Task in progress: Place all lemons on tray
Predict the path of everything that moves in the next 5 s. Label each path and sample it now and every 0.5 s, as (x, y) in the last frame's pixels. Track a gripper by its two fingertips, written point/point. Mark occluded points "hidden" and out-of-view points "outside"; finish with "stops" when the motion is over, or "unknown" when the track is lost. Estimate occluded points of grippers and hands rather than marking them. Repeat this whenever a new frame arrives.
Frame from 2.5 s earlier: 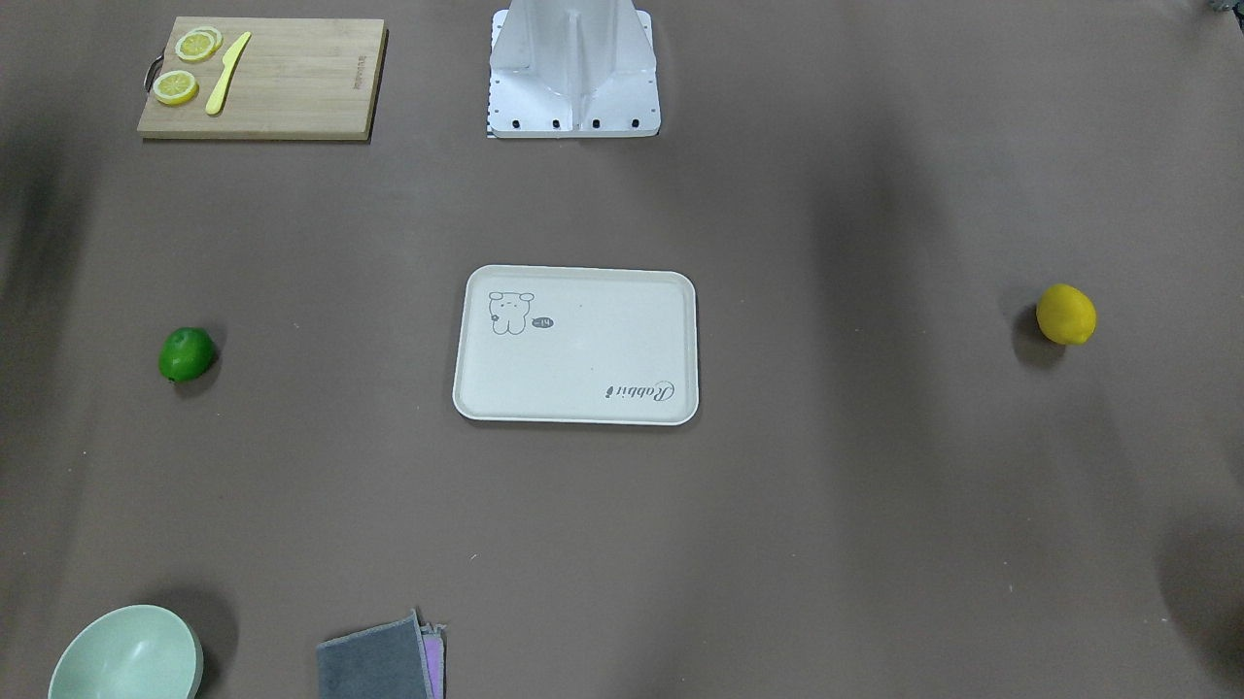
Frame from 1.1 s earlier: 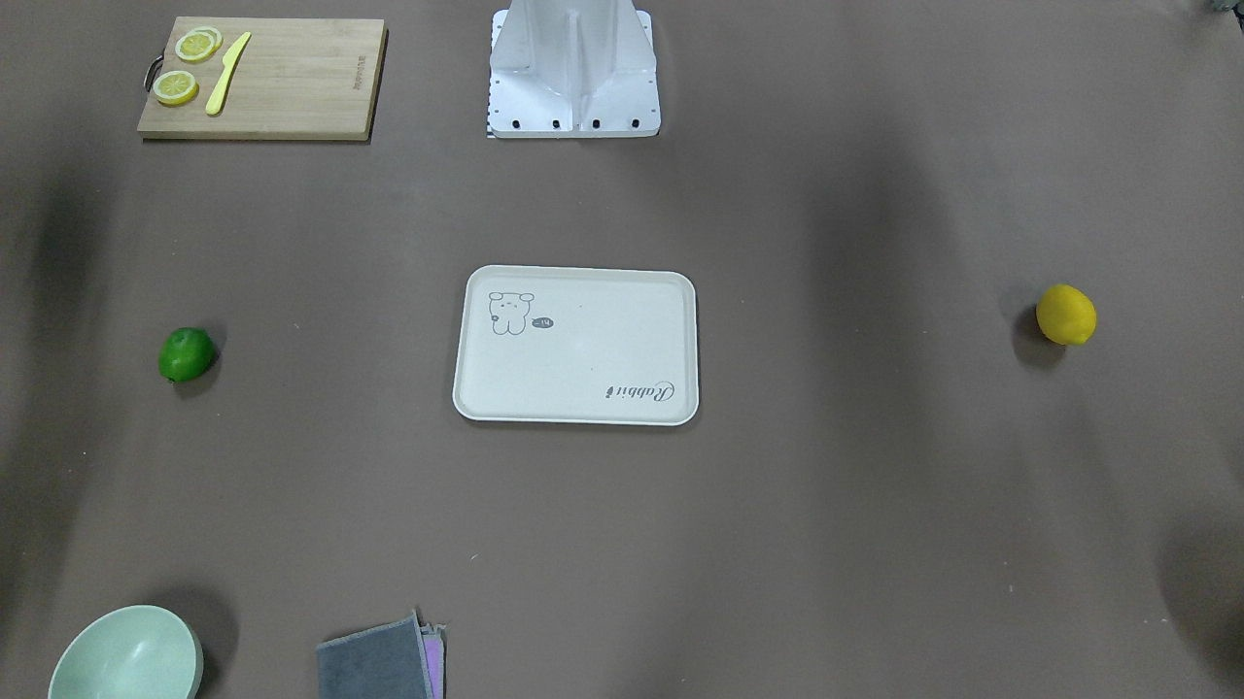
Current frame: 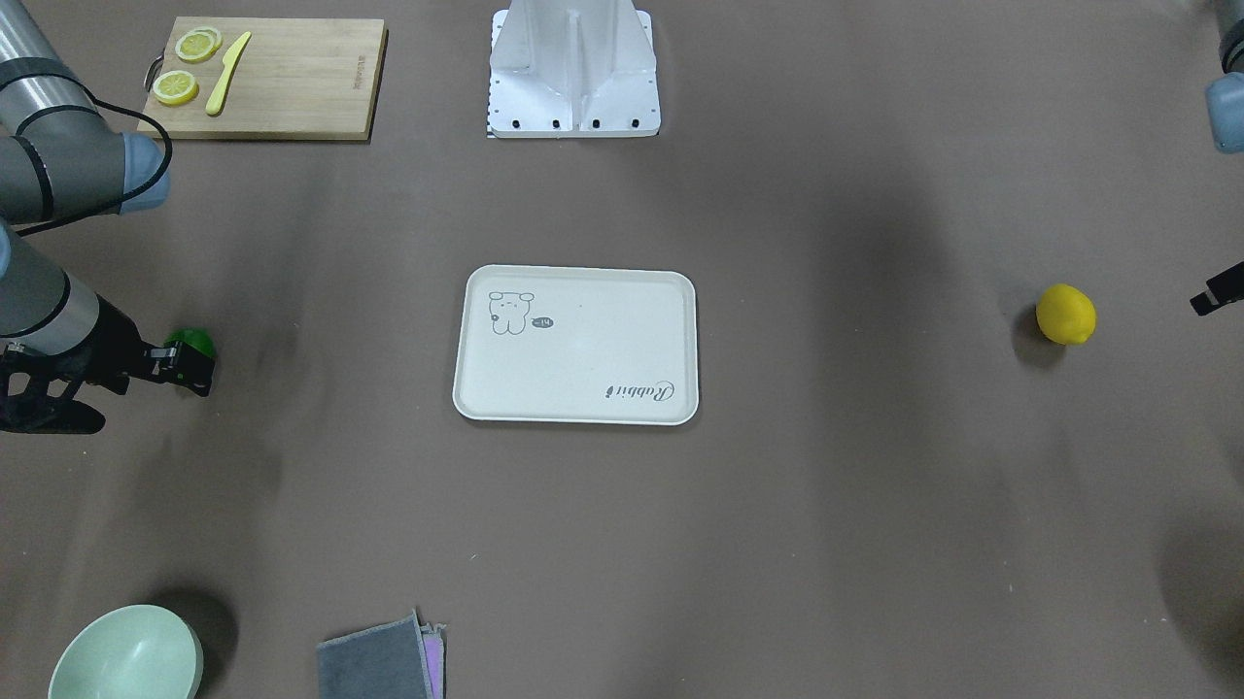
green lime: (187, 353) (187, 353) (187, 353) (187, 353) (187, 353) (190, 350) (212, 353) (264, 369) (316, 384) (381, 376) (440, 356)
yellow lemon: (1065, 315) (1065, 315) (1065, 315) (1065, 315) (1065, 315) (1063, 312) (1047, 307) (1010, 298) (972, 289) (870, 290) (758, 303)
robot's left gripper: outside/(1199, 308) (1184, 316)/(1126, 330) (1138, 317)/(1084, 329) (1098, 306)/(1044, 314) (1093, 307)/(1038, 312) (1088, 313)/(1040, 316) (1068, 300)/(1027, 300) (1086, 261)/(1039, 263) (1052, 271)/(994, 281) (878, 286)/(821, 297) (766, 290)/(711, 300)
robot's right gripper: (207, 389)/(130, 389) (185, 383)/(111, 383) (200, 379)/(128, 380) (221, 371)/(152, 373) (209, 368)/(163, 369) (213, 363)/(175, 365) (211, 366)/(174, 368) (235, 389)/(196, 392) (329, 409)/(286, 412) (405, 391)/(363, 393) (478, 363)/(438, 365)

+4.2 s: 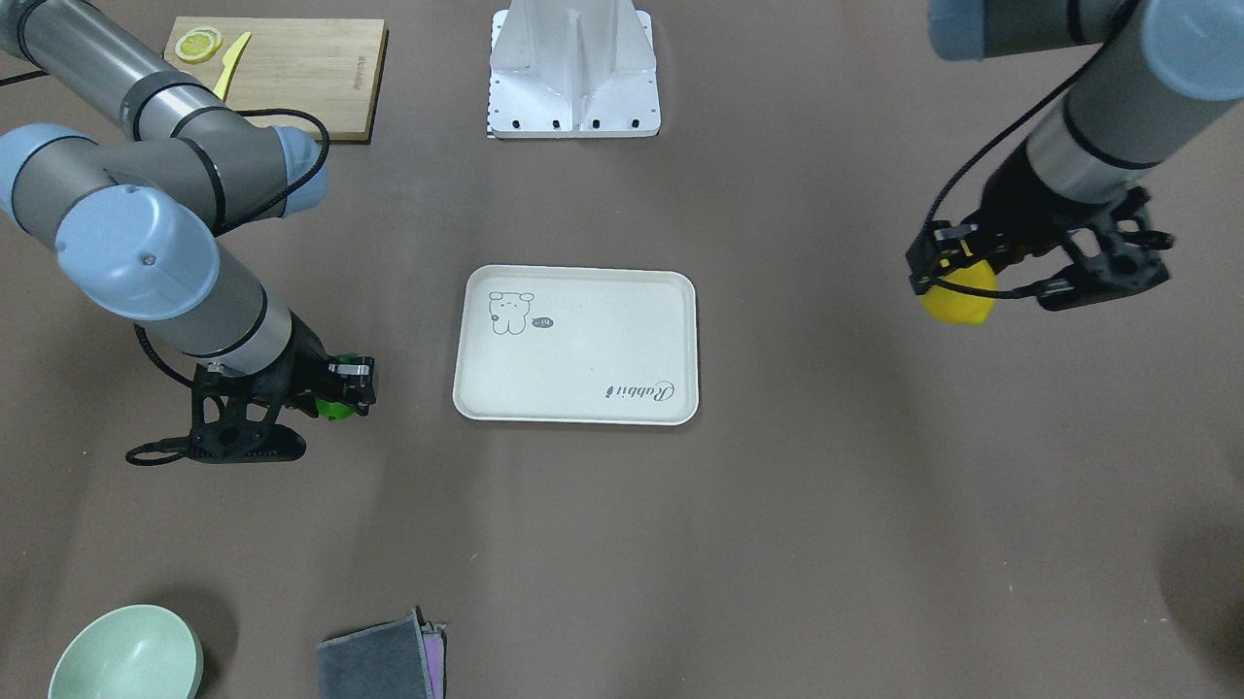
green lime: (338, 390) (413, 364) (457, 351) (498, 339) stops
yellow lemon: (956, 285) (804, 294) (732, 310) (672, 327) (664, 328) stops
robot's left gripper: (978, 277)/(919, 288) (822, 285)/(765, 296) (734, 302)/(681, 310) (692, 321)/(643, 330) (683, 326)/(637, 334) (690, 321)/(627, 332) (722, 339)/(656, 353) (869, 376)/(801, 393) (1047, 328)/(981, 338) (1124, 230)/(1064, 239) (1136, 181)/(1080, 187)
robot's right gripper: (368, 405)/(324, 407) (440, 375)/(399, 378) (498, 355)/(459, 358) (519, 340)/(482, 343) (526, 355)/(471, 360) (494, 389)/(420, 393) (384, 427)/(305, 434) (228, 412)/(147, 423) (57, 389)/outside outside outside

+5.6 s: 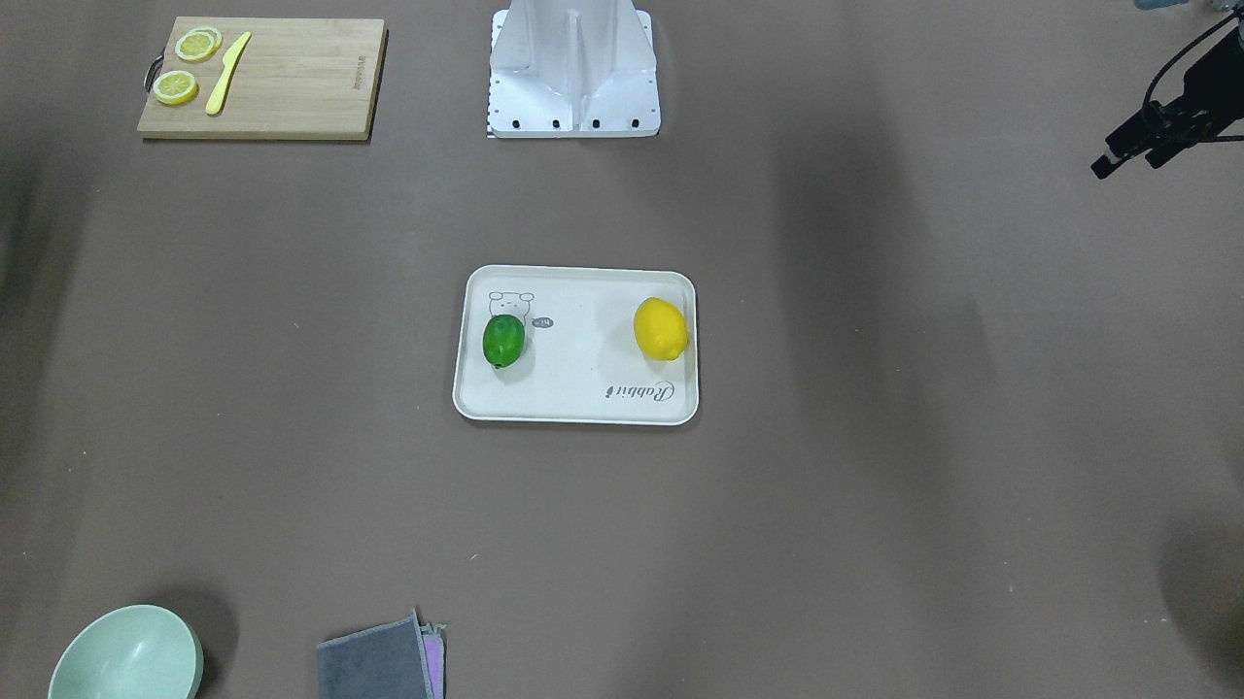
robot's left gripper: (1148, 165)/(1097, 174) (1171, 184)/(1121, 194) (1171, 239)/(1121, 248) (1175, 283)/(1125, 293) (1151, 288)/(1096, 294) (1071, 278)/(1005, 281) (1129, 266)/(1059, 267) (1192, 251)/(1126, 252) (1242, 246)/(1177, 254) outside/(1242, 237) outside

